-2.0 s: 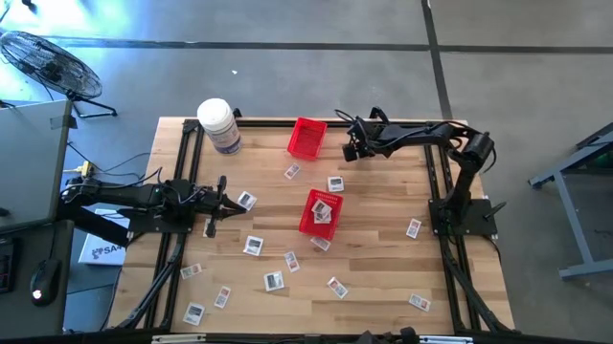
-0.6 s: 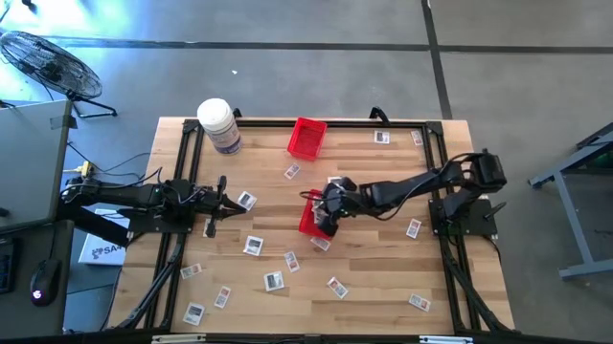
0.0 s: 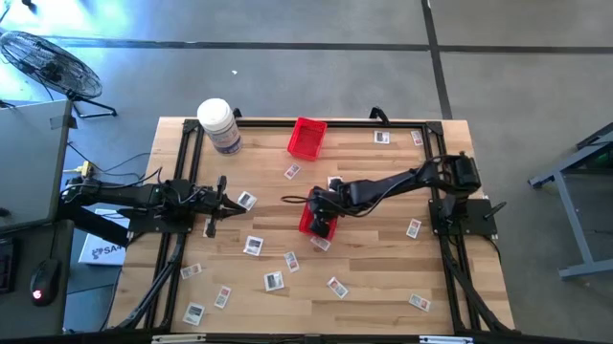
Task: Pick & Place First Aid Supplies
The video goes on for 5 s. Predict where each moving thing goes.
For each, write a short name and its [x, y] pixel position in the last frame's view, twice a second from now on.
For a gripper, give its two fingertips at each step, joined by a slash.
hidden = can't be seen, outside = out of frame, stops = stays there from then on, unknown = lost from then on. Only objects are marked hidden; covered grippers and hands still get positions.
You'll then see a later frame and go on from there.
robot's right gripper: [317, 211]/[318, 210] [321, 215]/[322, 213] [318, 216]/[321, 210] [346, 179]/[351, 173] [363, 144]/[370, 142] [371, 131]/[378, 131] [372, 131]/[380, 132] [376, 136]/[381, 137] stops

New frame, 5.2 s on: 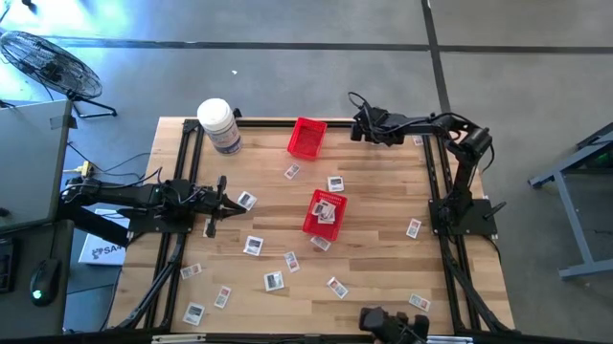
robot's right gripper: [372, 135]/[375, 136] [369, 136]/[372, 136] [369, 139]/[369, 139] [364, 138]/[364, 138] [345, 155]/[345, 155] [320, 208]/[320, 208] [318, 213]/[319, 212] [292, 219]/[294, 214] [262, 279]/[262, 272] [274, 296]/[273, 287] [273, 291]/[272, 283]

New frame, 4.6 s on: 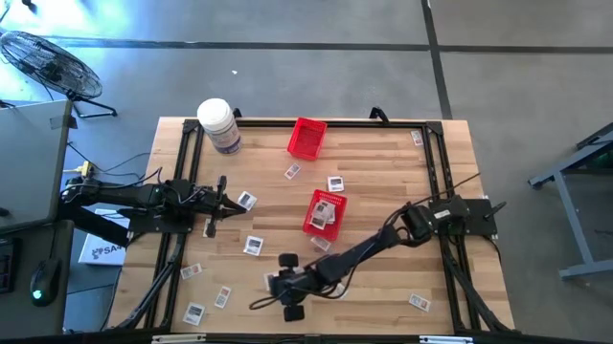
square white packet: [274, 281] [271, 278] [271, 277] [271, 277] [272, 272] [273, 264] [272, 264] [272, 264] [272, 261] stops
robot's right gripper: [275, 295]/[274, 286] [271, 292]/[270, 284] [275, 285]/[275, 276] [275, 282]/[274, 276] [273, 274]/[274, 269] [266, 267]/[267, 260] [274, 273]/[275, 266] [275, 274]/[276, 267] [279, 267]/[279, 262] [279, 261]/[279, 261] [273, 265]/[274, 262]

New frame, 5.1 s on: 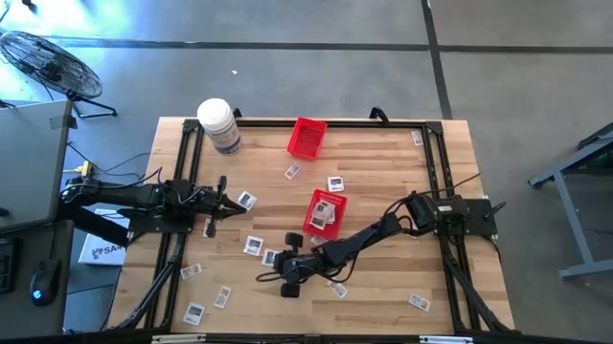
square white packet: [271, 258] [272, 257] [270, 259] [269, 249] [270, 237] hidden hidden hidden [321, 221] stops
robot's right gripper: [273, 267]/[274, 264] [278, 267]/[278, 262] [280, 262]/[280, 262] [276, 257]/[276, 257] [274, 243]/[274, 243] [314, 221]/[314, 221] [320, 218]/[320, 218] [315, 220]/[317, 215] [287, 250]/[288, 243] [287, 272]/[287, 265] [277, 259]/[277, 252]

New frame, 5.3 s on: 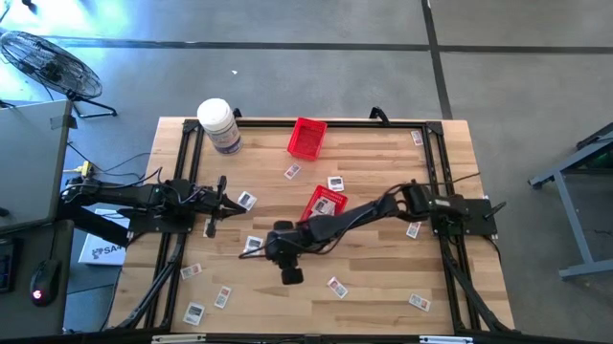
robot's right gripper: [275, 263]/[275, 257] [285, 257]/[283, 251] [287, 260]/[285, 254] [285, 259]/[284, 254] [285, 259]/[283, 253] [289, 259]/[287, 253] [288, 255]/[286, 250] [290, 255]/[288, 250] [291, 251]/[291, 249] stops

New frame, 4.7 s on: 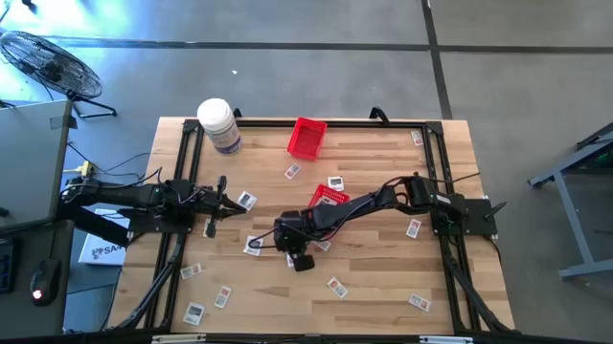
narrow white packet: [291, 259] [296, 263] [307, 260] hidden hidden hidden hidden hidden hidden hidden hidden
robot's right gripper: [289, 249]/[289, 249] [294, 253]/[294, 253] [312, 257]/[312, 257] [321, 261]/[321, 261] [322, 263]/[322, 259] [319, 264]/[318, 259] [320, 261]/[318, 256] [322, 263]/[320, 259] [322, 262]/[322, 261] [316, 260]/[316, 260] [290, 213]/[290, 213]

